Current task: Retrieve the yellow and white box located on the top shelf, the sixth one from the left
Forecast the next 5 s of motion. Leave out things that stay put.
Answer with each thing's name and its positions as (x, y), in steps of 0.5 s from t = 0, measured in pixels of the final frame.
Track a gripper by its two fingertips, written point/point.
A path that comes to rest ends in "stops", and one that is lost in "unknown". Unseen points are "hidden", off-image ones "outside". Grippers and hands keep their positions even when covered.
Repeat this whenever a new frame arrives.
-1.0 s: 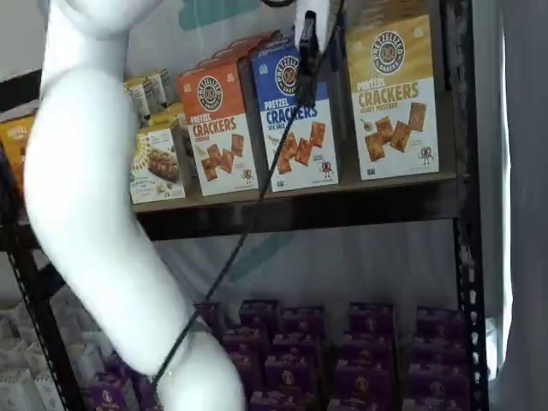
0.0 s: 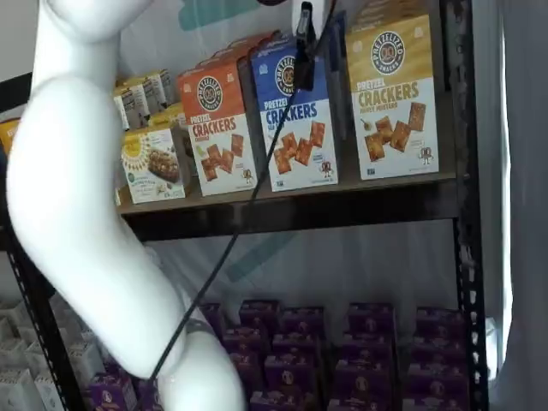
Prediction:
black two-finger gripper: (302, 88)/(309, 83) (323, 66)/(330, 69) (345, 54)/(351, 58) (359, 50)/(364, 54) (367, 51)/(372, 55) (372, 53)/(377, 56) (370, 56)/(377, 59) (368, 59)/(376, 60) (369, 60)/(377, 61) stops

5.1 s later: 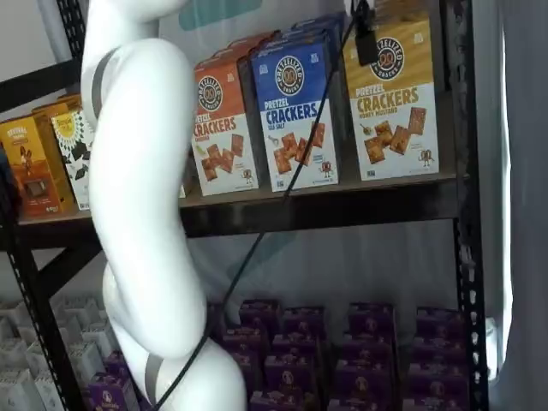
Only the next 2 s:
yellow and white pretzel crackers box: (393, 102) (393, 102) (393, 102) (389, 102) (377, 111)
black two-finger gripper: (367, 63)/(375, 63) (368, 62)/(375, 63) (369, 61)/(375, 63) (363, 59)/(370, 61) (348, 65)/(356, 67)

